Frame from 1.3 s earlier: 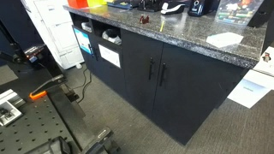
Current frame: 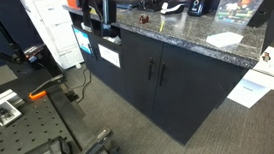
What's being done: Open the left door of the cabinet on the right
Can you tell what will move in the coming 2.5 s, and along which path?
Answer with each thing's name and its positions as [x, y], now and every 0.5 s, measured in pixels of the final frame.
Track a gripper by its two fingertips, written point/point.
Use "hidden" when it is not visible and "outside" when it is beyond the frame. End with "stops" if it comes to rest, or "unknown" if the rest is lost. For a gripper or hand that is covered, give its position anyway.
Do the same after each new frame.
gripper: [104, 34]/[88, 24] [130, 66]/[118, 57] [146, 72]/[136, 64] [152, 74]/[142, 67] [155, 72]/[148, 67] [155, 72]/[152, 70]

